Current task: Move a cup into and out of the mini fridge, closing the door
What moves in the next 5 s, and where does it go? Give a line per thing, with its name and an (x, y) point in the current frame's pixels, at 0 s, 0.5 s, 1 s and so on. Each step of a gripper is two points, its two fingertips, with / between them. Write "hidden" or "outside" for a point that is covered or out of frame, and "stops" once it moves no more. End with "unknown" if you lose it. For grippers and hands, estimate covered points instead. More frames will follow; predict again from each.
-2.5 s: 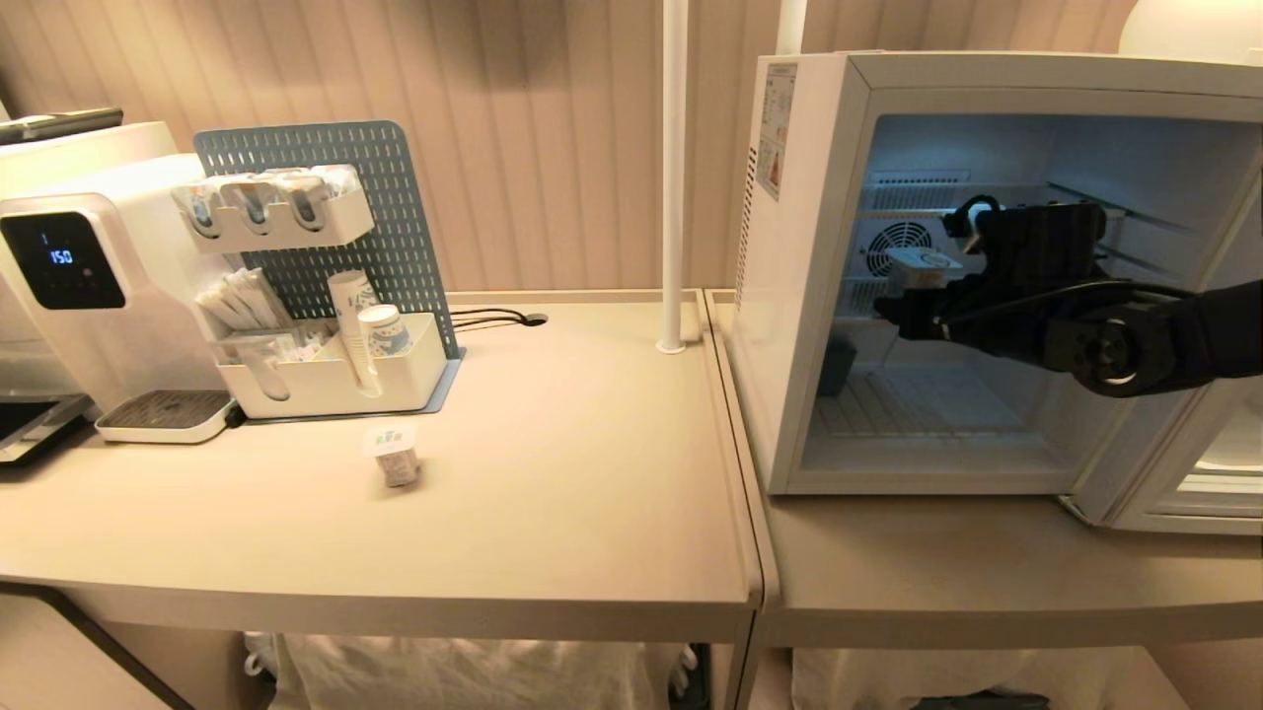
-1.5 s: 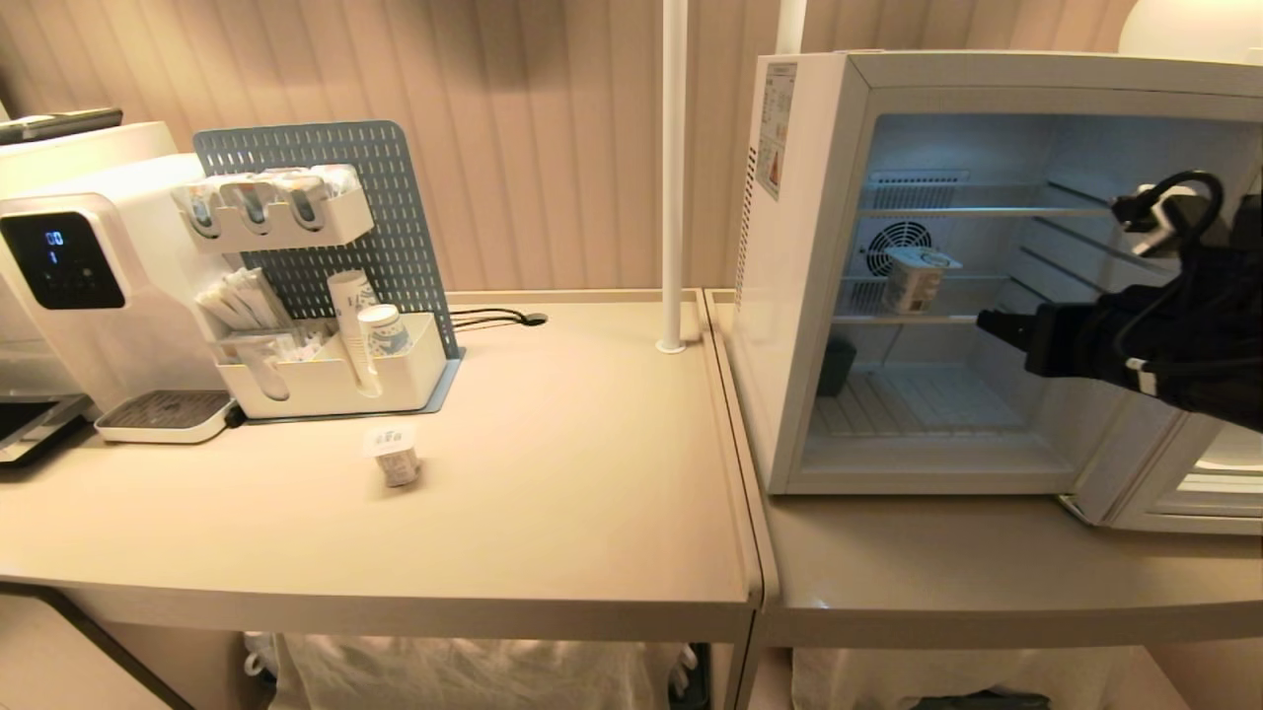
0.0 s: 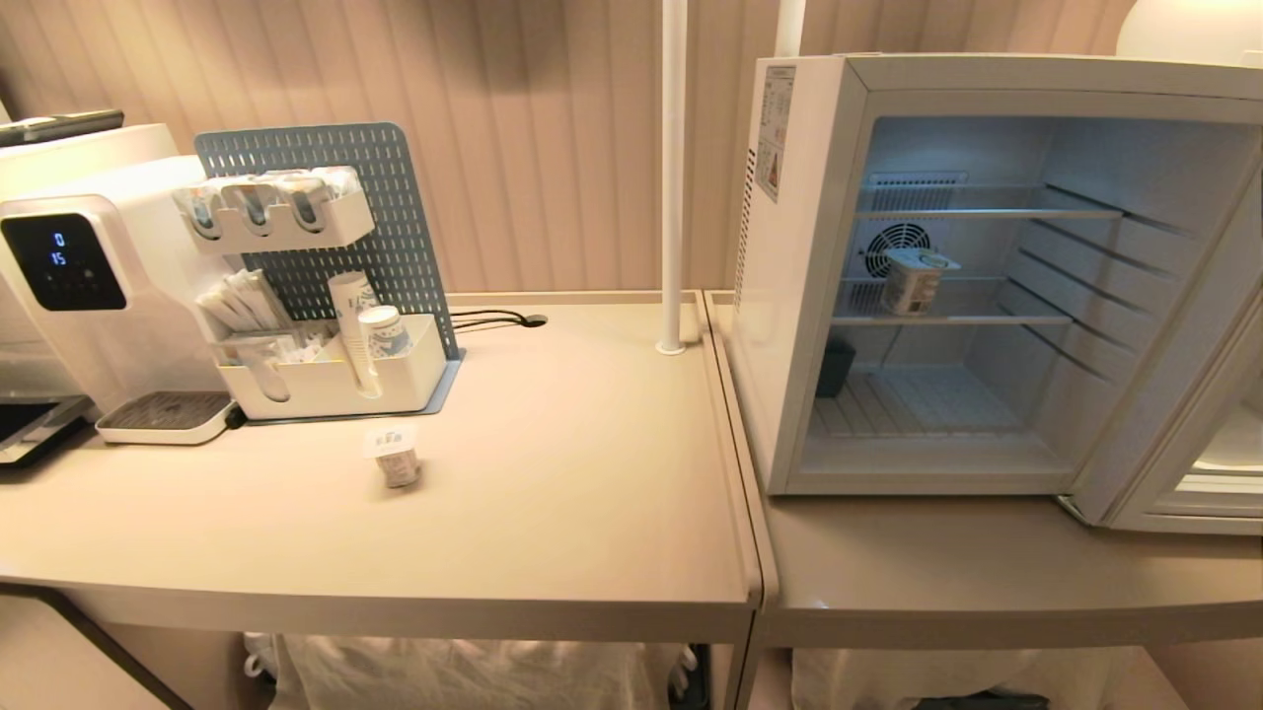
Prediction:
small white yogurt cup: (395, 458) (395, 458) (395, 458) (396, 458) (422, 460) (500, 456) (576, 454) (655, 452) (734, 450) (807, 446) (827, 444)

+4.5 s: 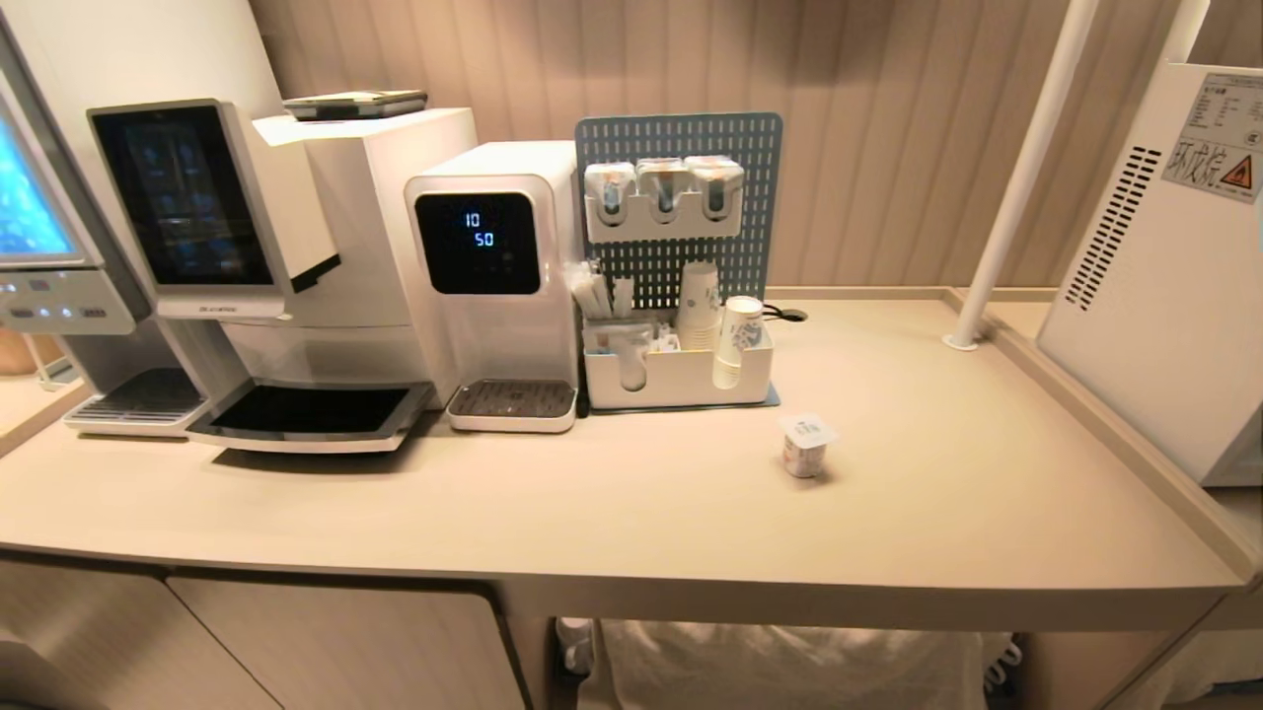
small white yogurt cup: (805, 446) (827, 444) (827, 444) (827, 444) (827, 444) (827, 444) (827, 444) (829, 444) (830, 444) (835, 438) (849, 425)
robot's right gripper: outside outside outside (1098, 391)/(1099, 391) (964, 437)/(965, 436) (880, 459)/(881, 458) (856, 484)/(875, 463) (835, 474)/(861, 447) (806, 472)/(836, 441) (801, 463)/(828, 437) (809, 452)/(821, 441)

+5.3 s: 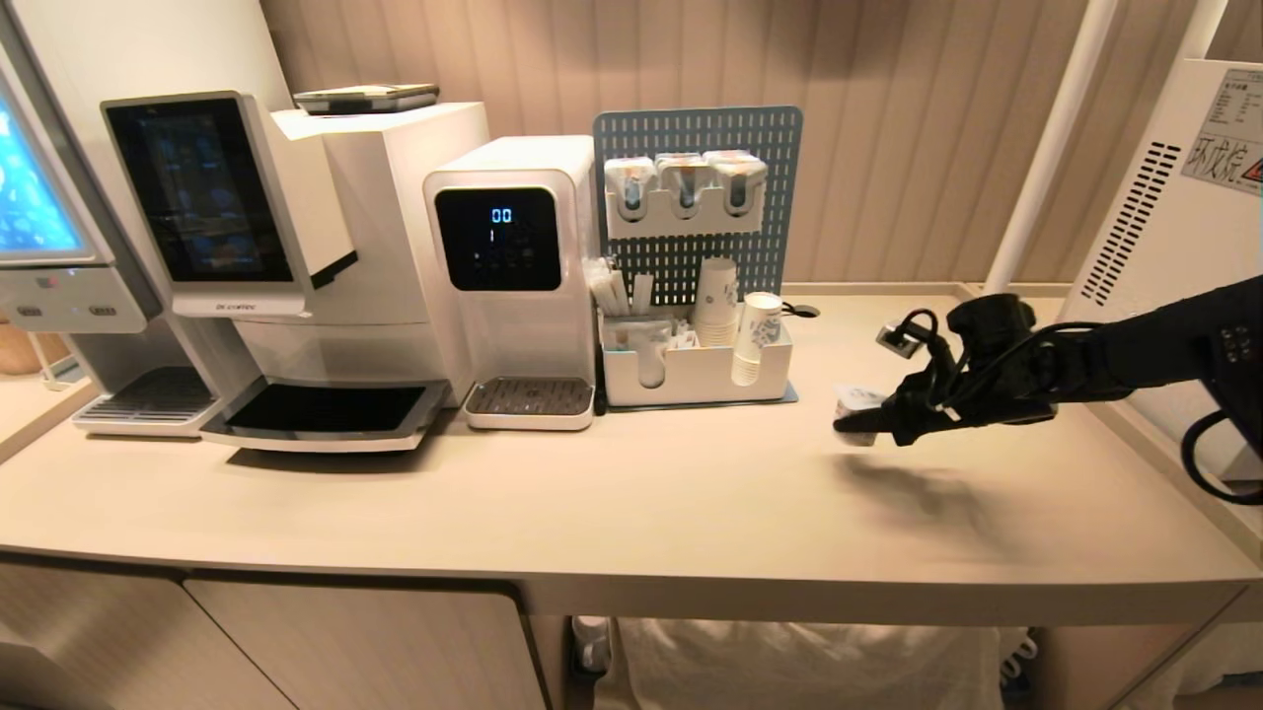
small white yogurt cup: (858, 416) (1048, 388) (1188, 367) hidden hidden hidden hidden hidden hidden hidden hidden
robot's right gripper: (839, 439)/(851, 429) (948, 393)/(969, 387) (1190, 423)/(1228, 421) outside outside outside outside stops

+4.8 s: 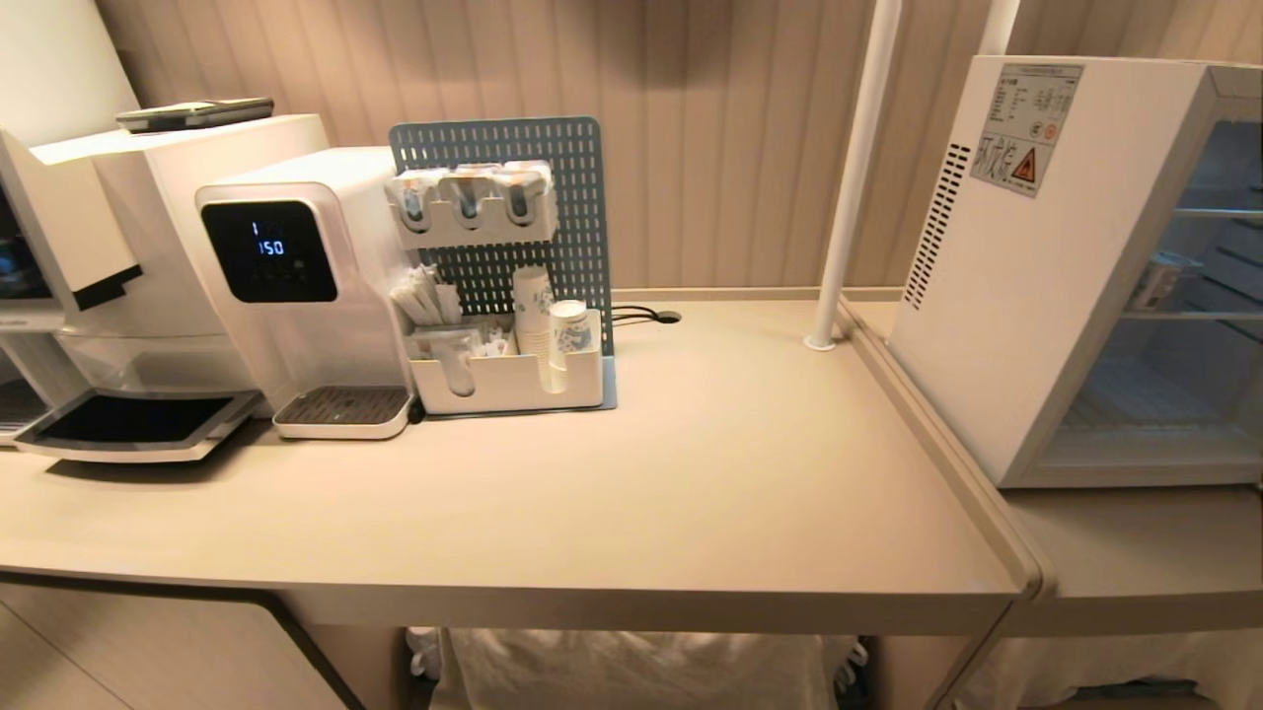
small white yogurt cup: hidden hidden hidden hidden hidden hidden hidden (1233, 568) (1012, 451) (898, 420) (861, 417)
robot's right gripper: outside outside outside outside outside outside outside (1180, 570)/(1220, 553) (950, 462)/(977, 453) (870, 449)/(892, 443) (836, 444)/(858, 439)

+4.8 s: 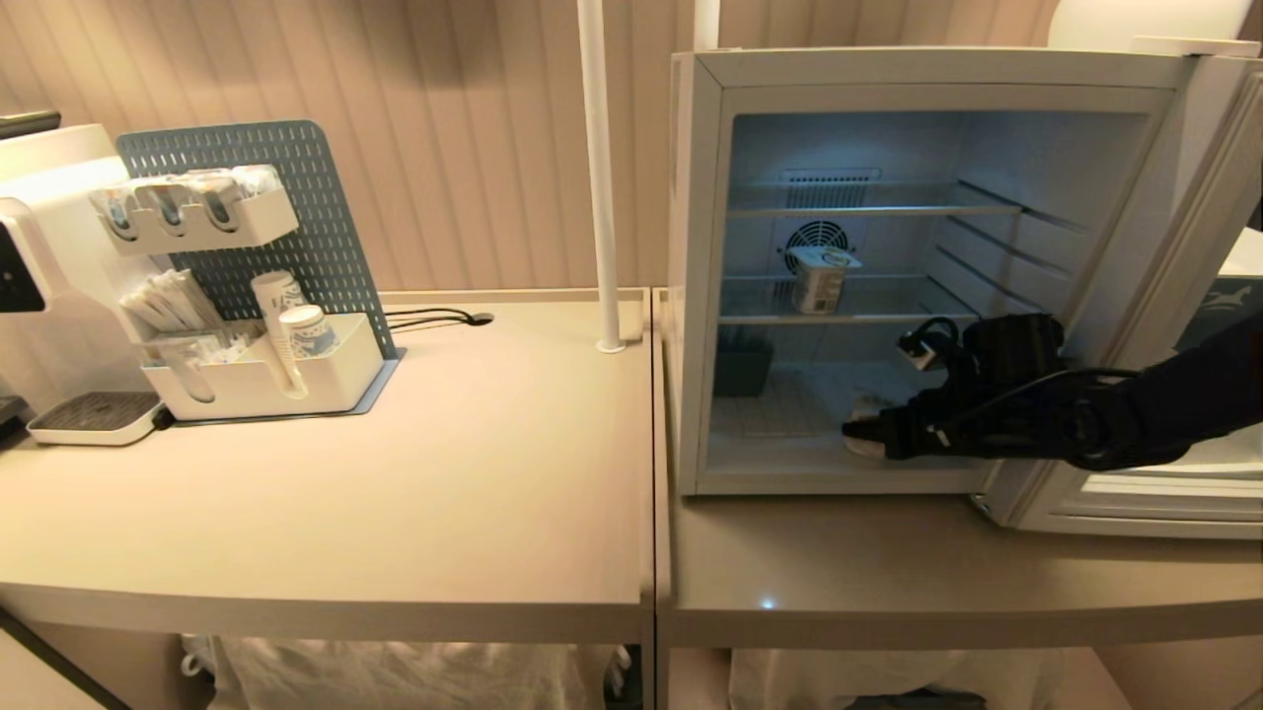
small white yogurt cup: (870, 424) (848, 405) (847, 396) (851, 385) stops
robot's right gripper: (847, 450)/(868, 445) (830, 431)/(853, 428) (833, 426)/(859, 423) (829, 432)/(875, 426) (852, 450)/(916, 441) (961, 455)/(1010, 448) outside outside outside outside outside

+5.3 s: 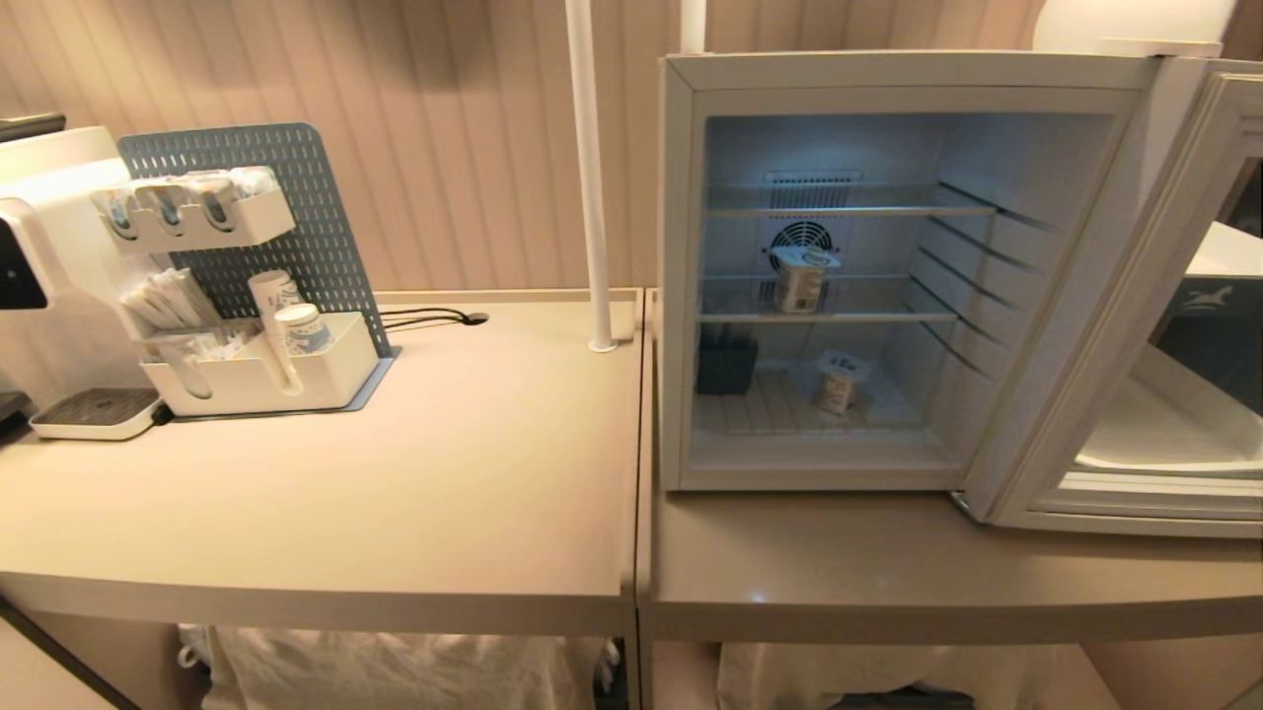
small white yogurt cup: (839, 383) (766, 385) (693, 387) (632, 388) (616, 383) (623, 378) (597, 377) (542, 379) stops
robot's right gripper: outside outside outside outside outside outside outside outside outside (1128, 242)/(1130, 243) (1090, 240)/(1089, 241)

